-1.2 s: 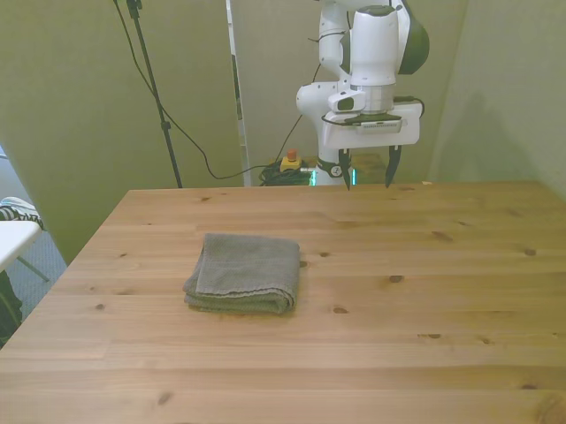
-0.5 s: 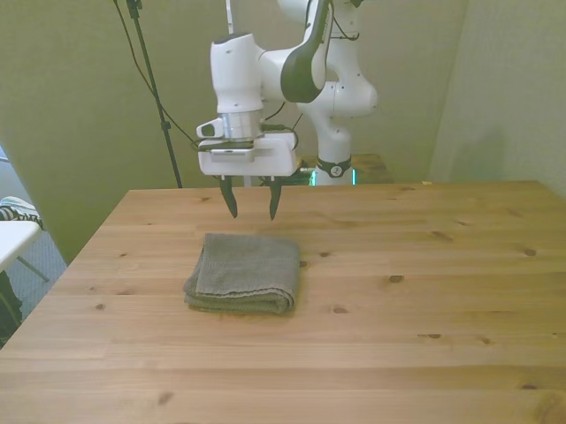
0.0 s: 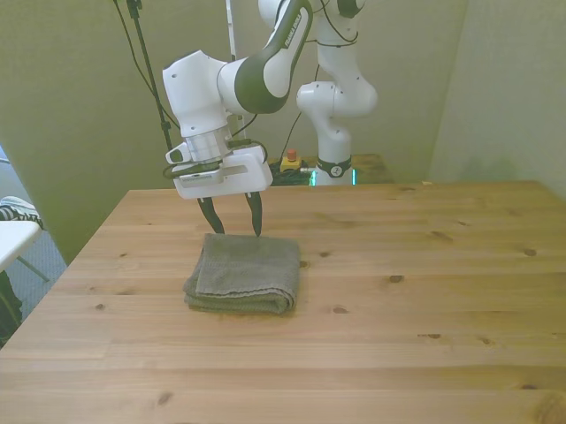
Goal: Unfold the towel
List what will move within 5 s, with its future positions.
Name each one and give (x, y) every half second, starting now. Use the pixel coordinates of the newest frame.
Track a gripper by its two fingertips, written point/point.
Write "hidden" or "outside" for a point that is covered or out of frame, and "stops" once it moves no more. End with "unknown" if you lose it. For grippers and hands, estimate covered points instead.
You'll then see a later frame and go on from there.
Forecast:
gray towel: (246, 273) (246, 273) (246, 273) (246, 273) (247, 273) (247, 271) (246, 268) (251, 264) (276, 267) (309, 273) (319, 279)
gripper: (223, 233)/(256, 232) (203, 230)/(233, 227) (206, 245)/(237, 238) (209, 246)/(239, 239) (215, 244)/(231, 240) (220, 238)/(223, 237) (220, 231)/(220, 231) (234, 210)/(234, 210) (318, 207)/(318, 207) (391, 221)/(391, 221) (399, 235)/(401, 235)

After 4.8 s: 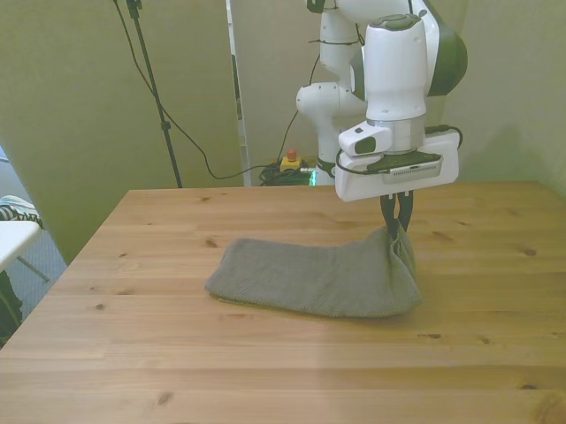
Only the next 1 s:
gripper: (397, 234)/(397, 234) (402, 235)/(410, 234) (404, 223)/(435, 218)

